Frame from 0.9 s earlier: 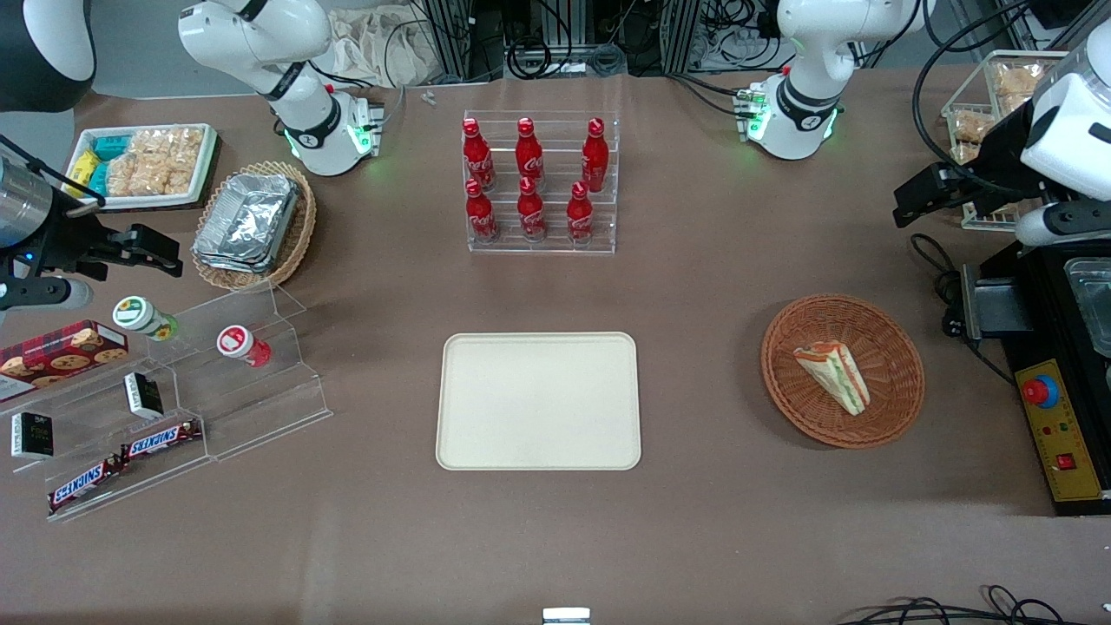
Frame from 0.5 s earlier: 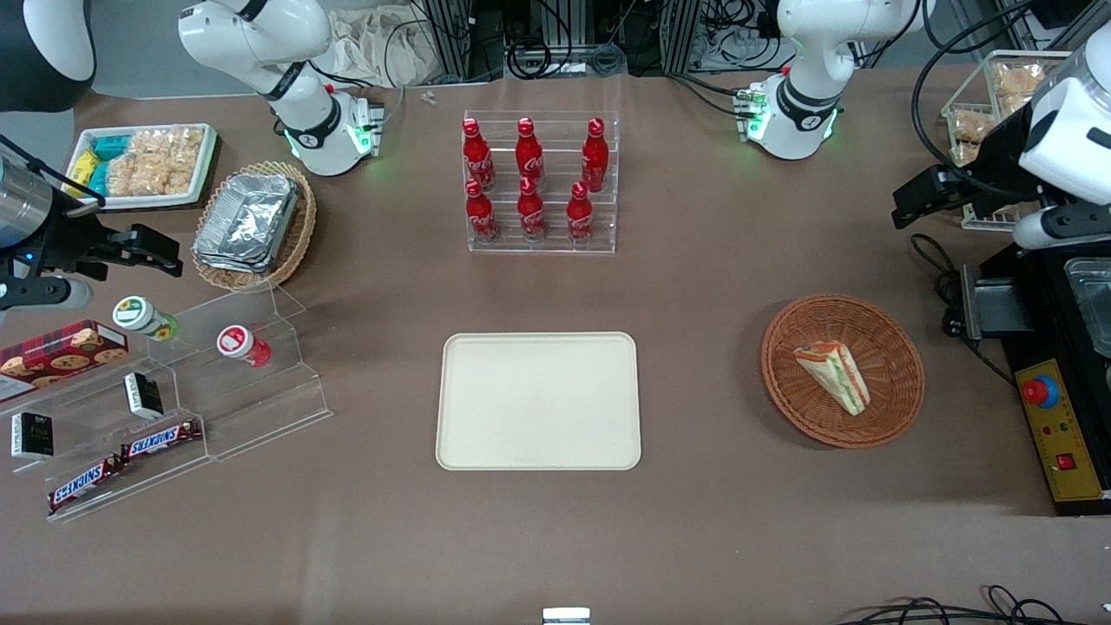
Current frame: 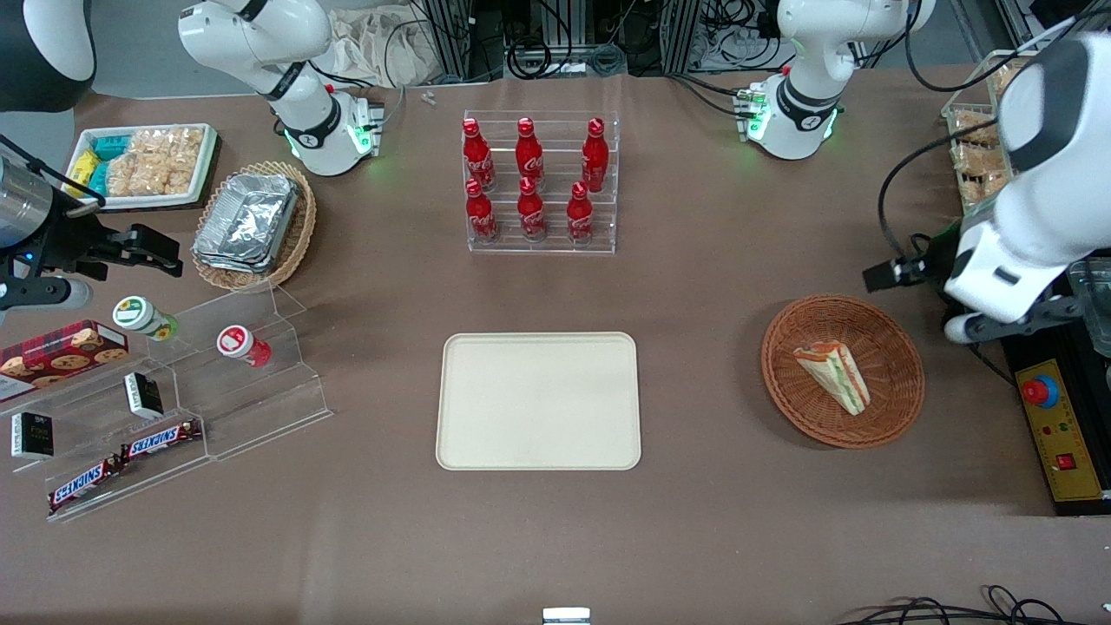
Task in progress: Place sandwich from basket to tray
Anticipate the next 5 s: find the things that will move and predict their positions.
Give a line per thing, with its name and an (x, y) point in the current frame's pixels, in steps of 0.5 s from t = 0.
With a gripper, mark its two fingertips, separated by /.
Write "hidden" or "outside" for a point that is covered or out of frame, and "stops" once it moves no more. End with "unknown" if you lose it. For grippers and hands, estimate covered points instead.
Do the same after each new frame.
wrapped triangular sandwich: (835, 373) (835, 373) (835, 373) (835, 373) (845, 378) (776, 369) (646, 373) (618, 396) stops
gripper: (870, 297)/(932, 283) (836, 358)/(876, 332) (817, 380)/(850, 350) (824, 390)/(855, 362) (846, 392)/(859, 381) (795, 382)/(804, 377) (636, 372)/(645, 371) (608, 402)/(624, 402) (620, 395)/(673, 389) (734, 318)/(799, 313) (878, 230)/(951, 228)

